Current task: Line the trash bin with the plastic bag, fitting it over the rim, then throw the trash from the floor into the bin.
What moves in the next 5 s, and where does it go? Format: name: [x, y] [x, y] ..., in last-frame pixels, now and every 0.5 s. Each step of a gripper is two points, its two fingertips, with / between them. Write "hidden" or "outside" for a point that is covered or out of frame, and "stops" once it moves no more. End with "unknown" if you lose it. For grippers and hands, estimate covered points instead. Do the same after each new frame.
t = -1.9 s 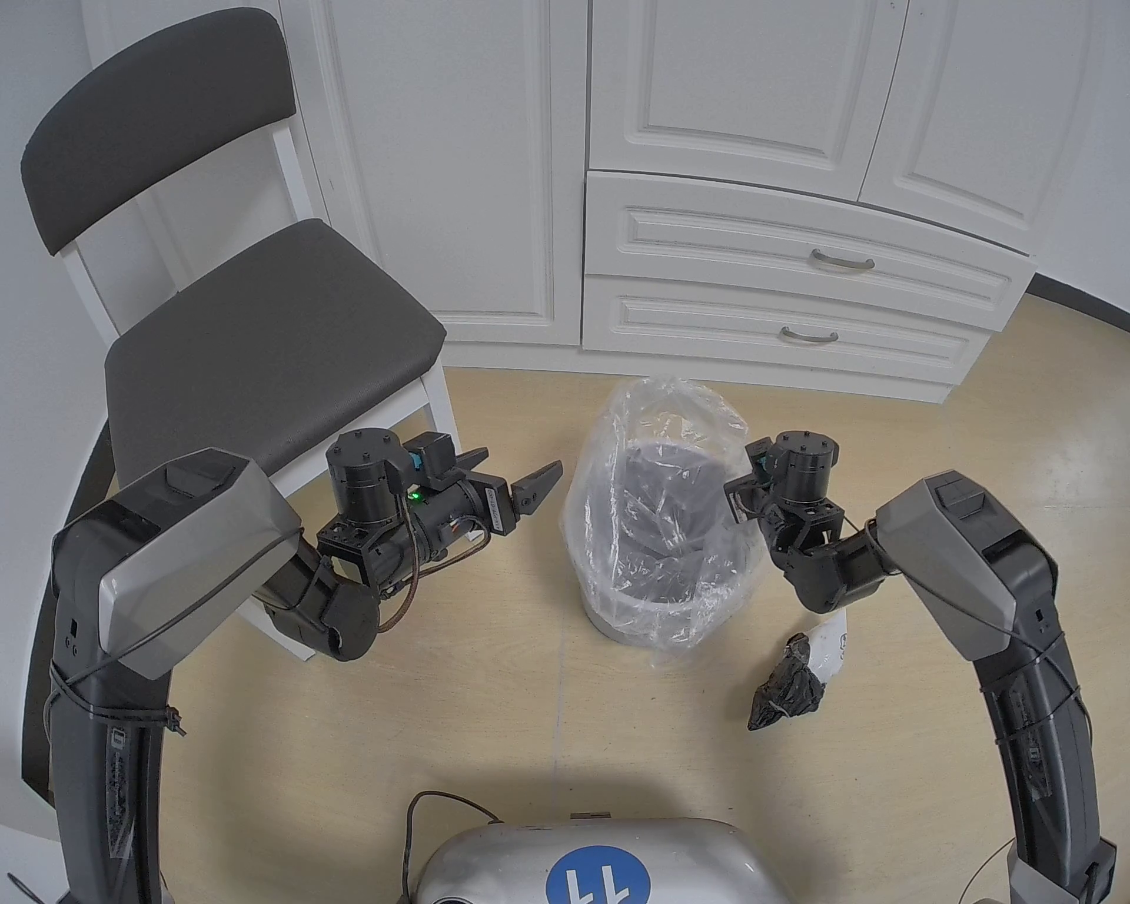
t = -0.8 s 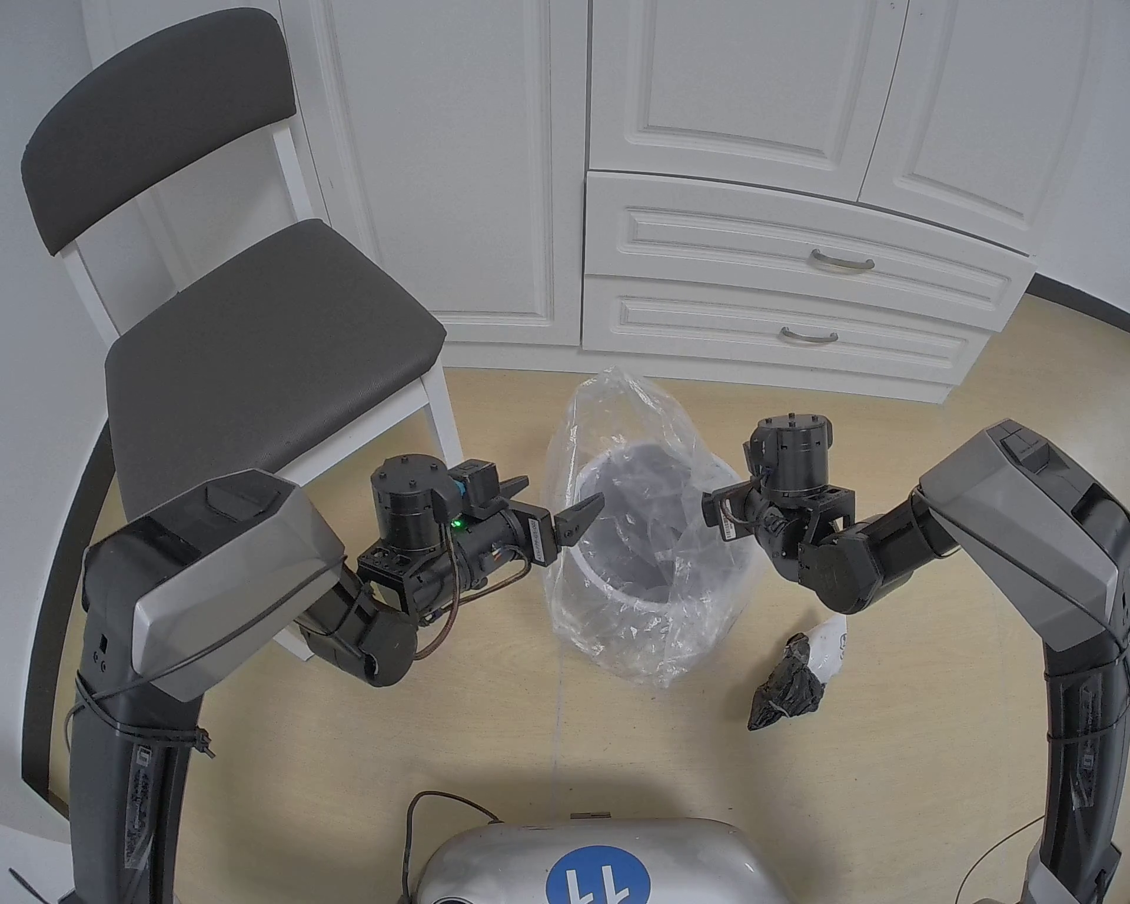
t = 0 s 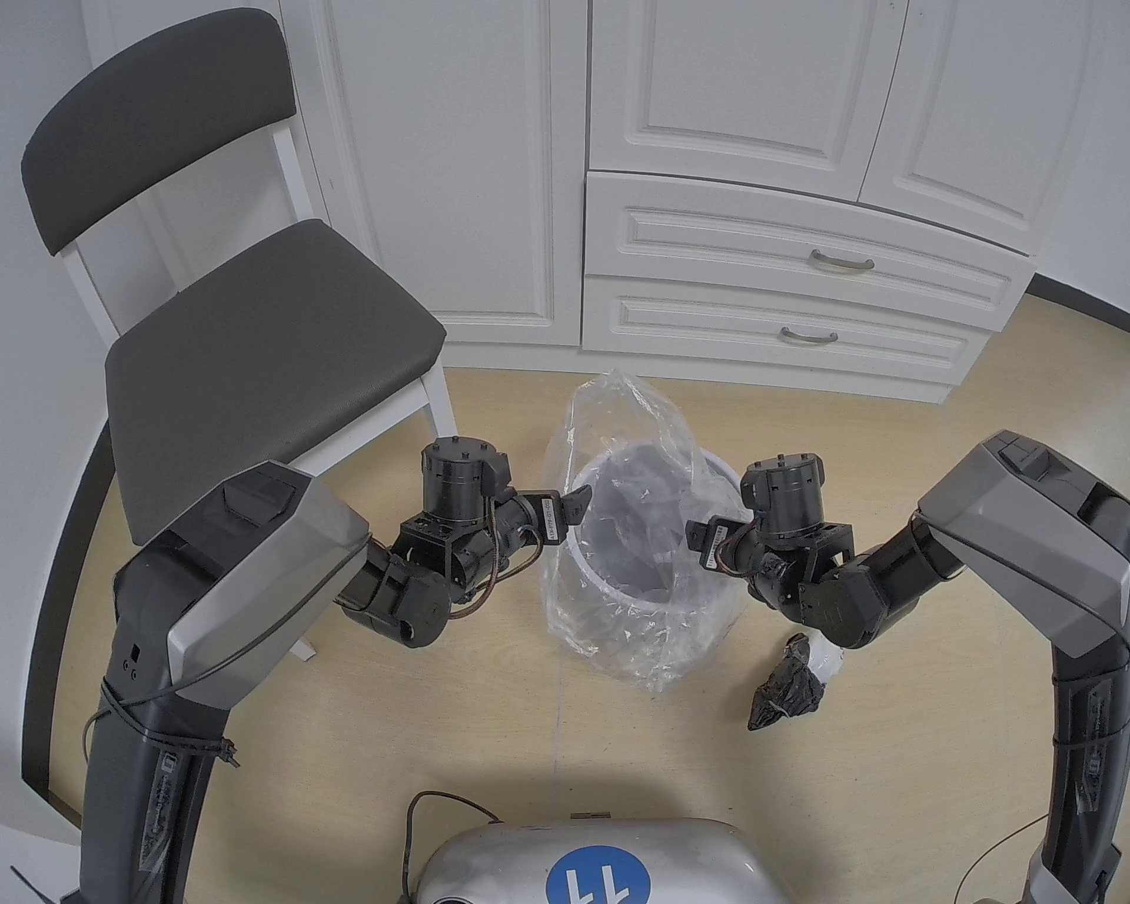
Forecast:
clear plastic bag: [644, 535] [648, 531] [667, 521] [667, 536] [663, 540] [649, 554] [628, 571] [625, 584] [625, 584] [625, 584] [629, 576]
gray trash bin with white rim: [659, 539] [659, 539] [659, 539] [659, 541] [657, 545] [648, 551] [638, 560] [636, 570] stops
robot's left gripper: [510, 491]/[586, 490] [495, 484]/[571, 479] [498, 475]/[573, 467] [492, 517]/[567, 512] [486, 510]/[561, 504] [481, 505]/[556, 498] [477, 502]/[553, 496] [473, 500]/[551, 494] [477, 501]/[556, 498] [484, 494]/[563, 490] [484, 487]/[560, 479]
robot's right gripper: [694, 525]/[771, 541] [733, 519]/[804, 538] [772, 504]/[835, 526] [769, 530]/[831, 550] [760, 545]/[821, 565] [736, 573]/[801, 586] [708, 613]/[779, 615] [710, 637]/[786, 625] [698, 595]/[779, 583] [692, 522]/[769, 531] [718, 472]/[788, 494]

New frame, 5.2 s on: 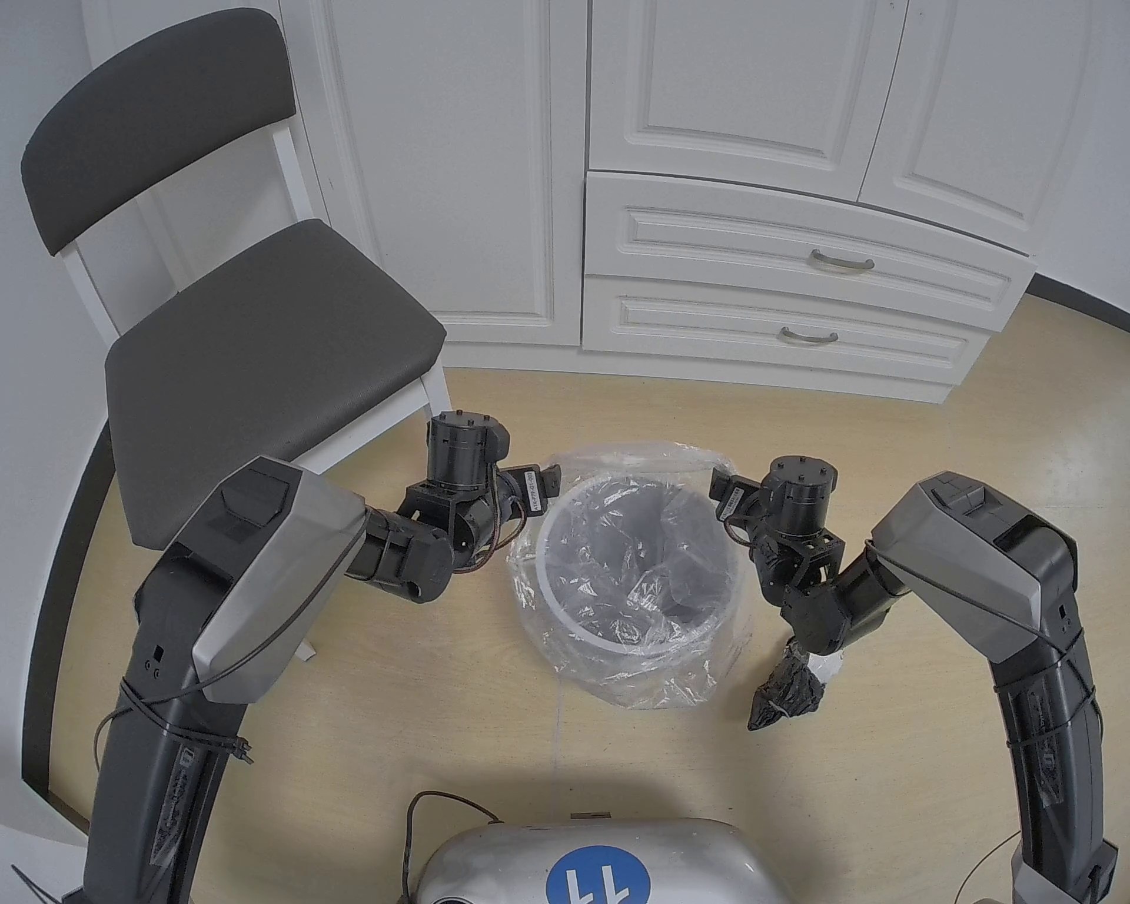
robot's left gripper: [478, 478]/[553, 468] [476, 471]/[549, 459] [477, 485]/[549, 473] [473, 482]/[545, 470] [466, 483]/[541, 473] [469, 487]/[546, 479] stops
robot's right gripper: [721, 465]/[790, 489] [731, 459]/[793, 488] [724, 472]/[782, 503] [721, 482]/[782, 510] [738, 495]/[803, 512] [753, 502]/[821, 514] [753, 491]/[819, 512] [758, 492]/[821, 515] [753, 500]/[815, 525] [747, 504]/[806, 534] [745, 492]/[803, 524]

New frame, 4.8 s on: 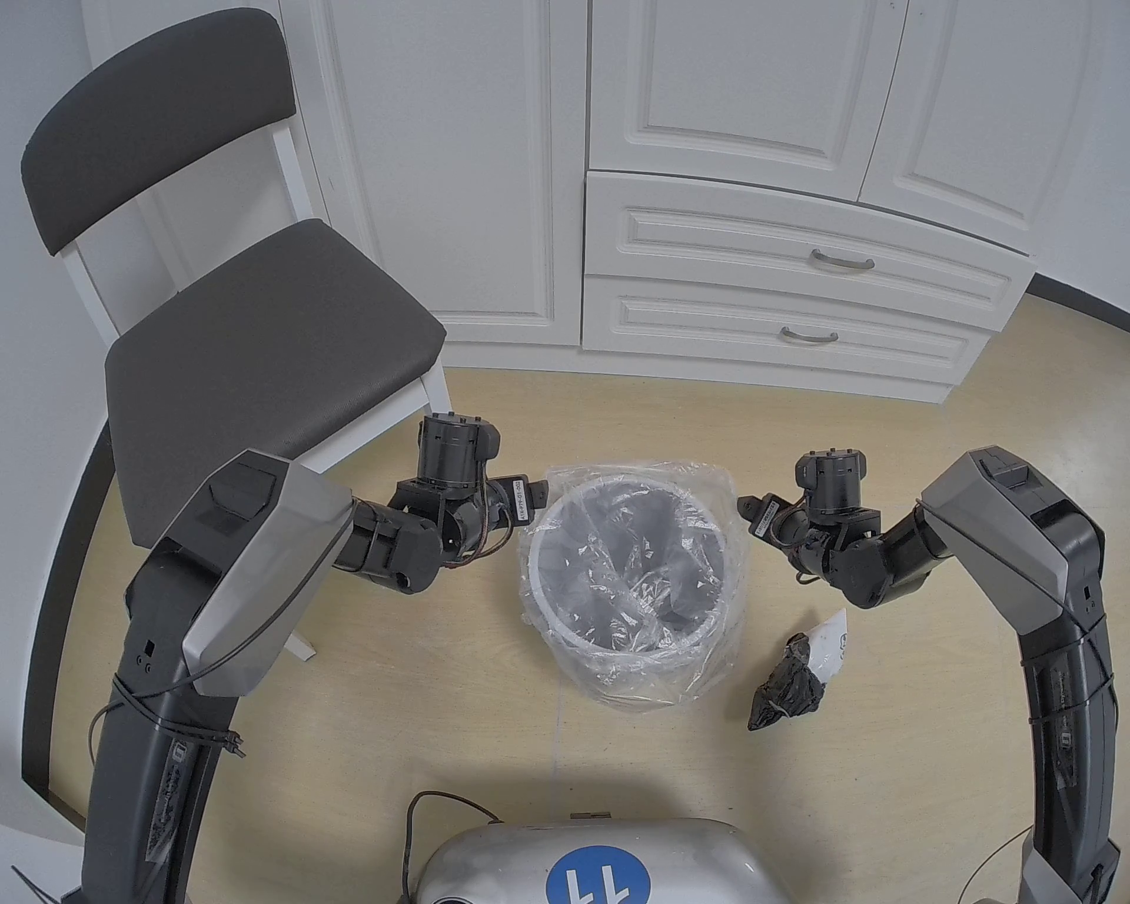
clear plastic bag: [632, 579] [632, 577] [634, 579] [635, 581] [640, 592] [638, 602] [637, 604] [636, 604] [636, 604] [634, 604] [629, 611]
robot's left gripper: [467, 493]/[542, 484] [471, 499]/[546, 491] [475, 496]/[549, 487] [473, 498]/[545, 489] [465, 512]/[535, 504] [453, 534]/[523, 530] [452, 535]/[521, 533] [442, 508]/[515, 505] [422, 482]/[500, 478] [422, 464]/[503, 460] [421, 456]/[504, 452]
robot's right gripper: [742, 504]/[799, 535] [730, 500]/[793, 529] [723, 502]/[781, 535] [731, 487]/[782, 527] [729, 507]/[780, 545] [722, 538]/[776, 573] [721, 553]/[776, 584] [748, 521]/[811, 548] [706, 512]/[785, 532] [664, 590]/[749, 591] [628, 660]/[716, 646]

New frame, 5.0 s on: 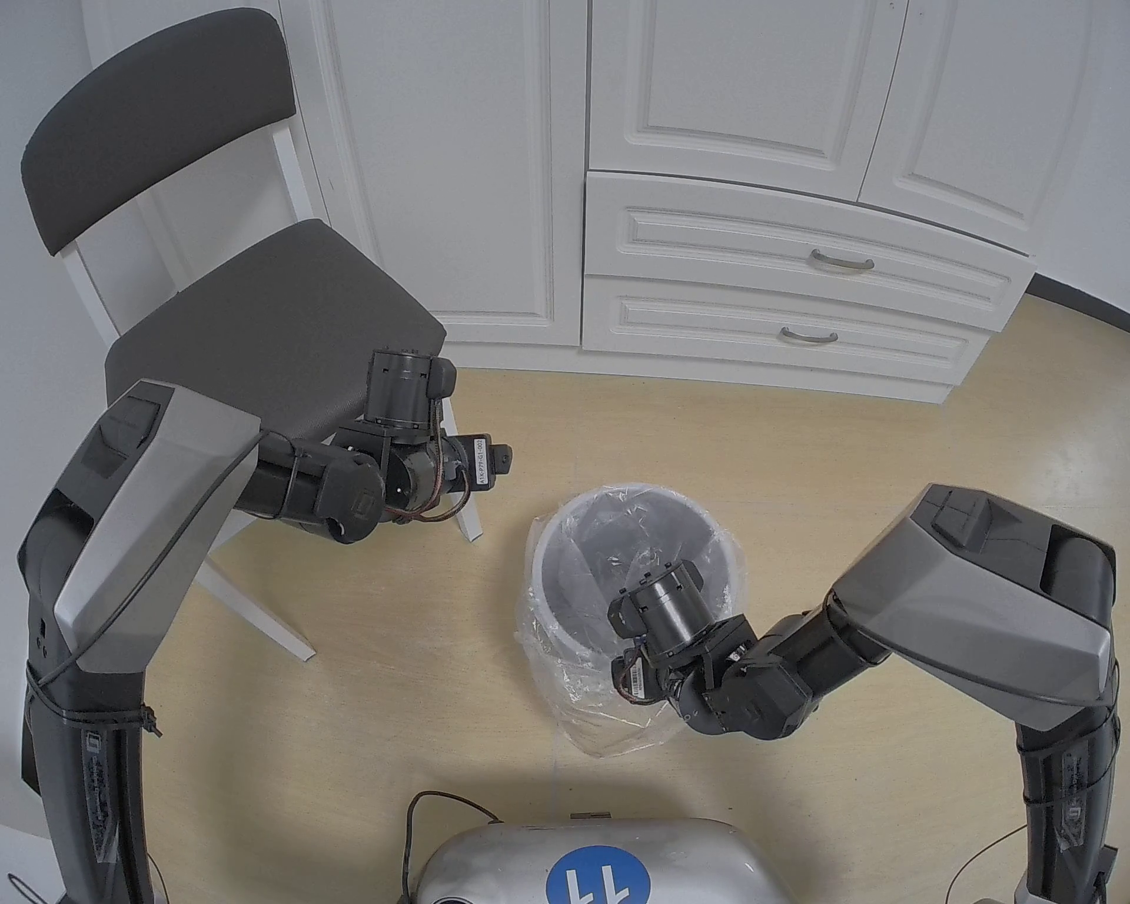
clear plastic bag: [629, 611] [627, 605] [620, 590] [615, 590] [613, 602] stops
robot's left gripper: [421, 456]/[504, 452] [423, 455]/[506, 451] [426, 455]/[509, 451] [447, 469]/[532, 467] [478, 513]/[563, 522] [501, 543]/[585, 560] [498, 550]/[579, 571] [470, 543]/[549, 557] [468, 548]/[546, 561] [457, 554]/[534, 568] [456, 550]/[533, 564]
robot's right gripper: [628, 660]/[716, 646] [608, 699]/[695, 678] [589, 659]/[674, 652] [560, 649]/[643, 647] [569, 692]/[655, 675] [590, 677]/[680, 652] [629, 610]/[717, 595] [645, 576]/[726, 575] [675, 600]/[755, 593] [691, 599]/[769, 592] [684, 580]/[764, 578]

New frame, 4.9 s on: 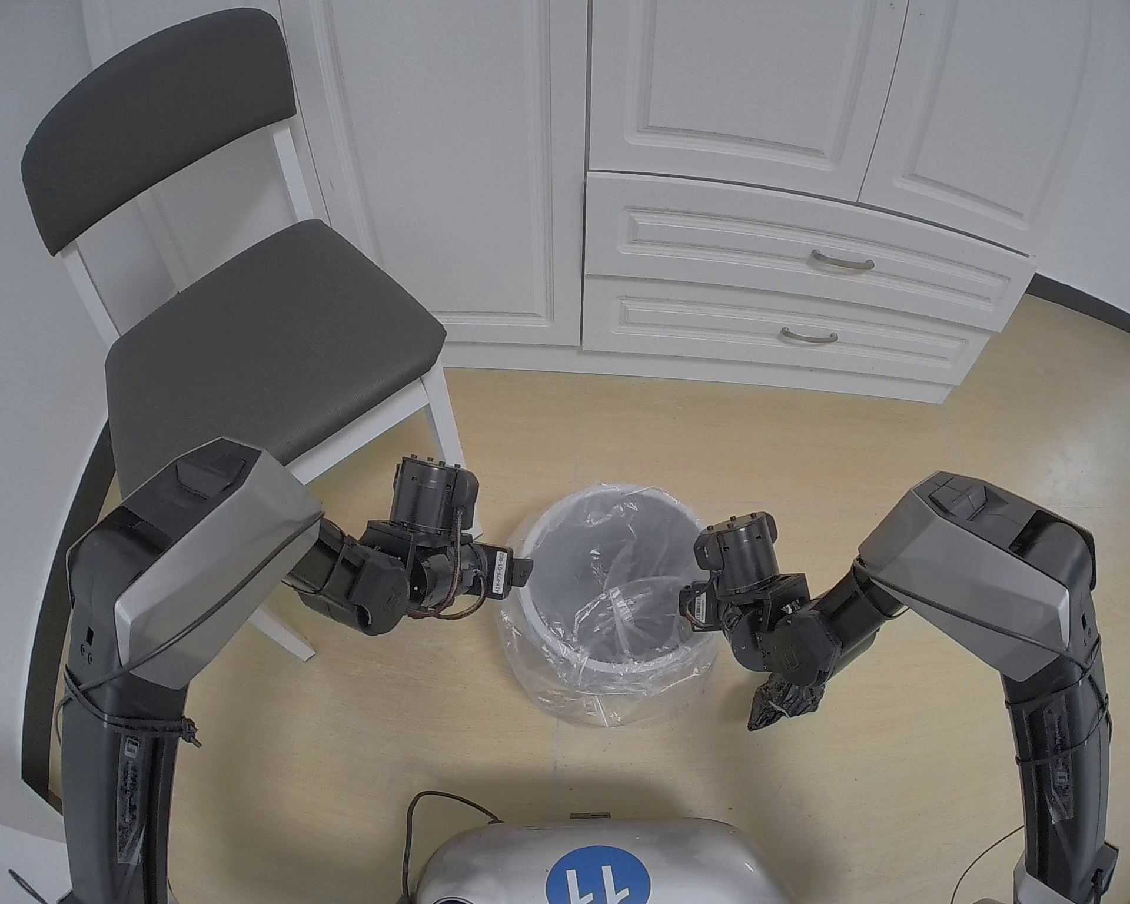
robot's left gripper: [450, 549]/[528, 563] [464, 559]/[541, 573] [463, 567]/[538, 581] [459, 566]/[535, 579] [464, 556]/[542, 571] [469, 534]/[551, 550] [478, 520]/[566, 539] [448, 523]/[544, 538] [404, 480]/[501, 483] [374, 449]/[470, 446] [369, 444]/[464, 440]
robot's right gripper: [693, 588]/[772, 584] [679, 591]/[756, 589] [689, 596]/[764, 595] [687, 595]/[763, 594] [686, 579]/[766, 578] [686, 556]/[772, 554] [676, 560]/[767, 554] [679, 561]/[730, 556] [650, 534]/[654, 533] [593, 561]/[597, 560] [596, 603]/[599, 602]

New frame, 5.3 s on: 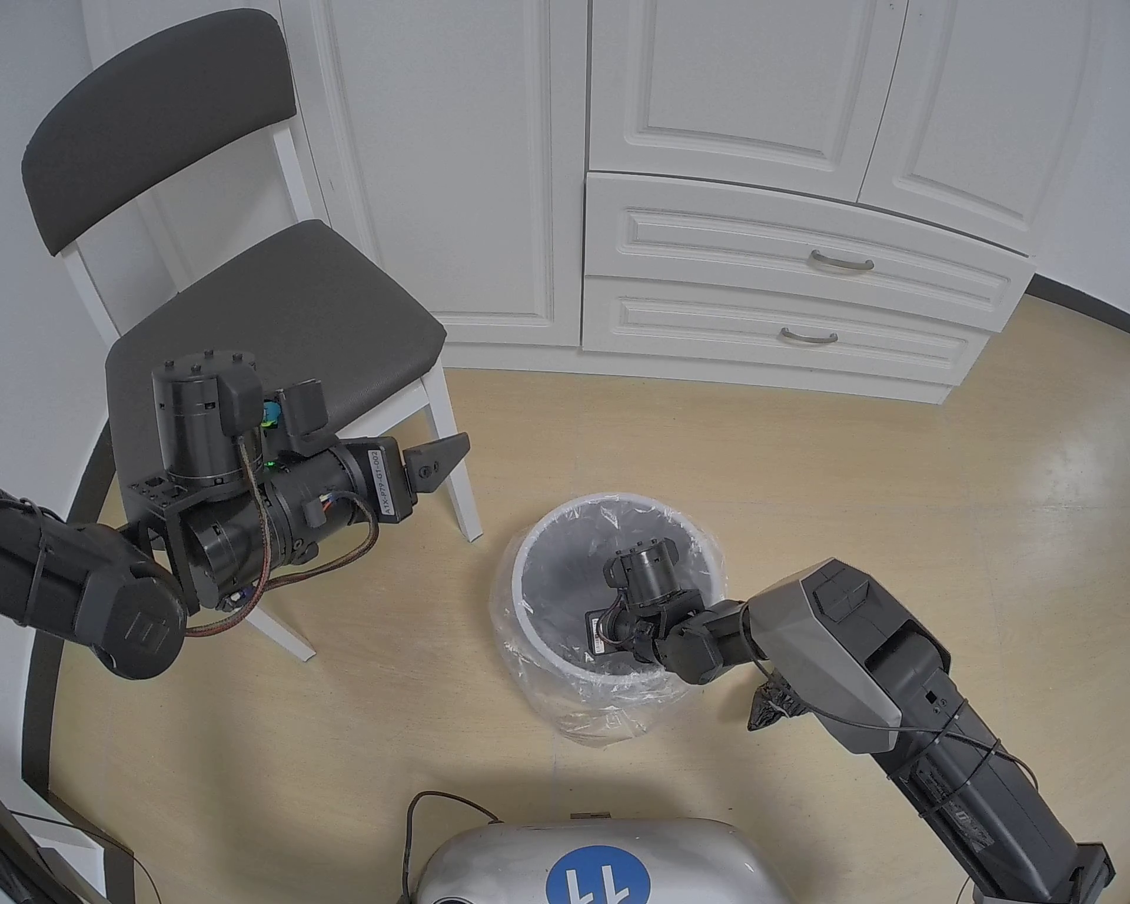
robot's left gripper: [367, 443]/[462, 439] [368, 446]/[462, 442] [367, 455]/[462, 452] [367, 466]/[461, 467] [395, 583]/[477, 607] [414, 608]/[466, 654] [433, 599]/[476, 647] [454, 598]/[494, 647] [465, 581]/[505, 627] [479, 572]/[521, 614] [467, 593]/[509, 636]
robot's right gripper: [609, 618]/[612, 618] [607, 596]/[611, 595] [612, 575]/[616, 574] [600, 572]/[683, 568] [702, 548]/[784, 552] [747, 495]/[825, 508] [767, 482]/[842, 498] [776, 482]/[849, 499] [785, 491]/[855, 508] [783, 507]/[852, 523] [783, 514]/[852, 528]

